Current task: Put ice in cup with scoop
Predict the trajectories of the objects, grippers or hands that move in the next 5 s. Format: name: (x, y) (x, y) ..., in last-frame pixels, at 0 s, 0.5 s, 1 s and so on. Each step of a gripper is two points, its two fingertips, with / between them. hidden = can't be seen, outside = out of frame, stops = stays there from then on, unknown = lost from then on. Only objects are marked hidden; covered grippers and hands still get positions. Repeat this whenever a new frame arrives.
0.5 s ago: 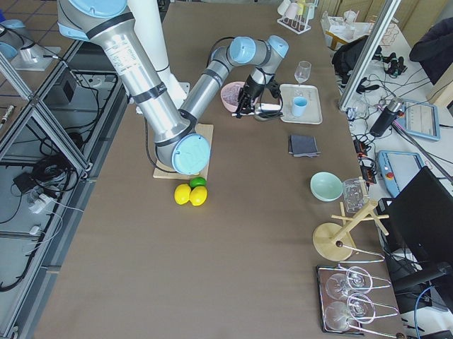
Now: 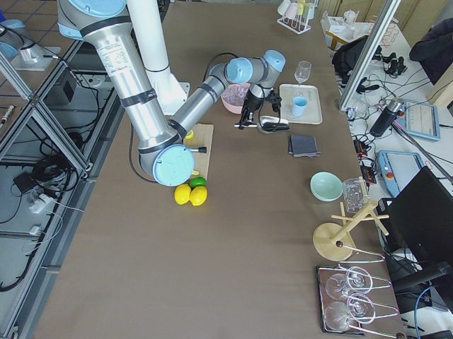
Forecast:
metal scoop: (268, 125) (260, 134) (252, 143) (249, 147) stops
robot's right gripper: (240, 128)/(240, 131) (232, 137)/(232, 140) (224, 140)/(224, 144) (223, 145)/(223, 148) (222, 145)/(222, 149) (222, 145)/(221, 148) (223, 143)/(222, 147) (225, 135)/(223, 149) (225, 132)/(223, 146) (228, 129)/(226, 144) (235, 132)/(235, 147)

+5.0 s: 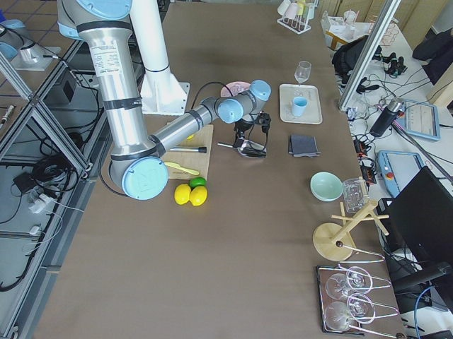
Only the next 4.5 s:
robot's right gripper: (236, 132)/(236, 148) (239, 138)/(241, 154) (242, 146)/(244, 162) (244, 158)/(246, 174) (248, 162)/(250, 178) (254, 177)/(257, 195) (256, 208)/(256, 230) (244, 230)/(244, 255) stops

